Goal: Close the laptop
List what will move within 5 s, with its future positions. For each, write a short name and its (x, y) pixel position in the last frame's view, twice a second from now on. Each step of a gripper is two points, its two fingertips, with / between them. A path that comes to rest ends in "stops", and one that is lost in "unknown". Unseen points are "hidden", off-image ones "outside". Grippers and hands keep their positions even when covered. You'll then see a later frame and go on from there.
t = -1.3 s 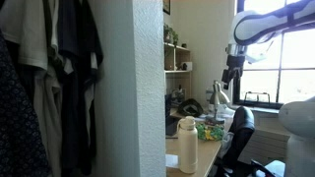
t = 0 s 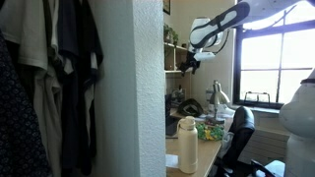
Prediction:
gripper: (193, 73)/(183, 76) (174, 74)/(165, 76) (164, 80)/(155, 82) (161, 87)/(152, 89) (161, 91)/(153, 93) (160, 92)/(151, 94) (159, 94)/(151, 96) (158, 97)/(150, 98) (159, 99)/(151, 101) (163, 101)/(155, 102) (168, 103)/(160, 105)

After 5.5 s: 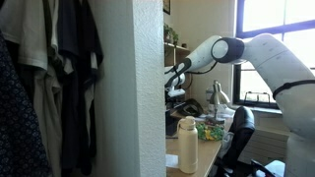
dark laptop: (169, 120) (170, 121) (170, 122) (170, 123) (170, 123) (170, 123) (170, 124) (170, 125) stops
gripper: (173, 108)/(165, 110) (176, 111)/(168, 114) (182, 117)/(174, 122) (180, 117)/(171, 120) (179, 108)/(169, 111) (178, 114)/(169, 117) (179, 118)/(170, 122) (180, 120)/(170, 125) (180, 121)/(171, 126) (178, 125)/(169, 130) (177, 126)/(168, 131)

